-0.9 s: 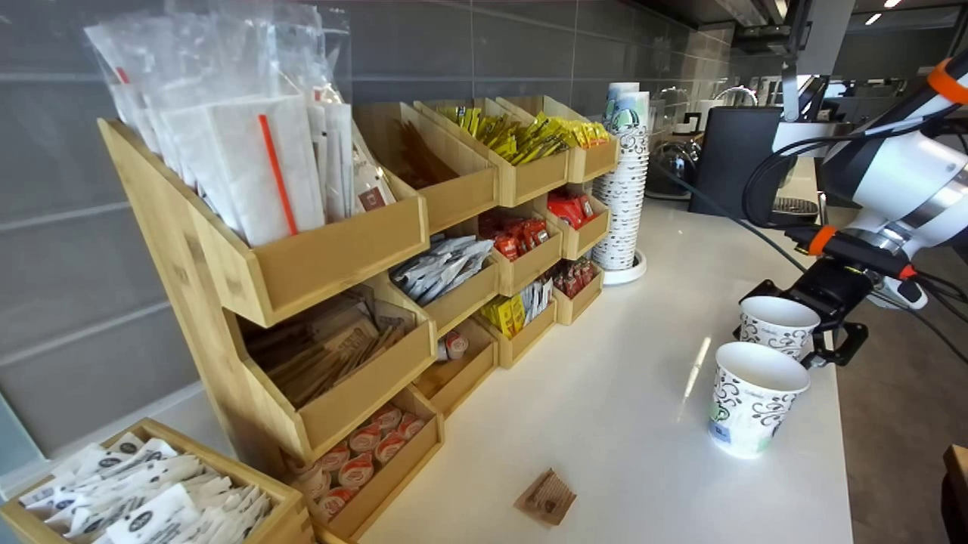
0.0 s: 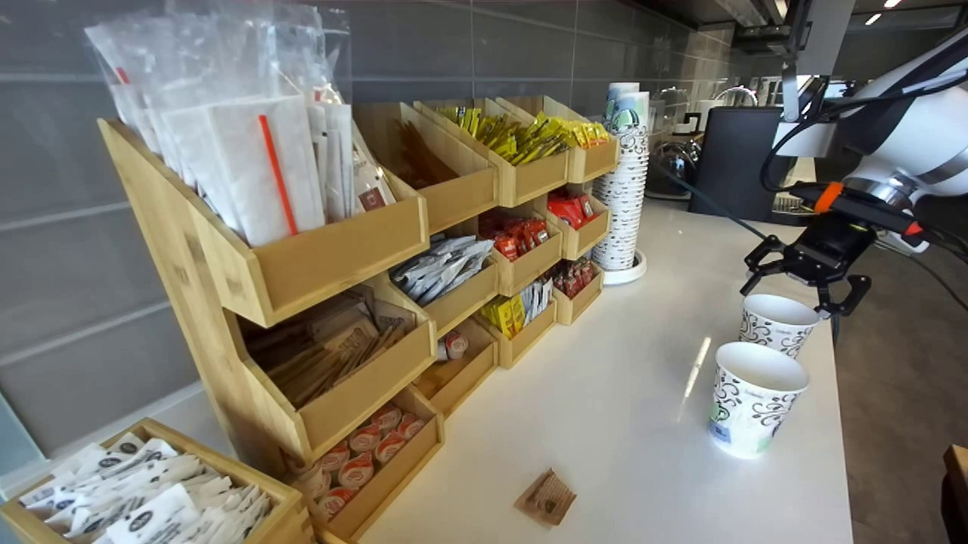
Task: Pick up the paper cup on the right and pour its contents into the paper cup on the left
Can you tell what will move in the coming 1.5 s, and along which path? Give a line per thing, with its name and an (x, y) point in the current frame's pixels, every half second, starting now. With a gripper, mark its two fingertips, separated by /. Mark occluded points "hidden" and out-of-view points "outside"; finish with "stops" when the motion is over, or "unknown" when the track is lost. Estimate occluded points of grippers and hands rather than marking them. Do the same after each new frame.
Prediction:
gripper: (802, 329)/(748, 298) (815, 270)/(757, 239) (842, 217)/(780, 184) (876, 205)/(808, 173)

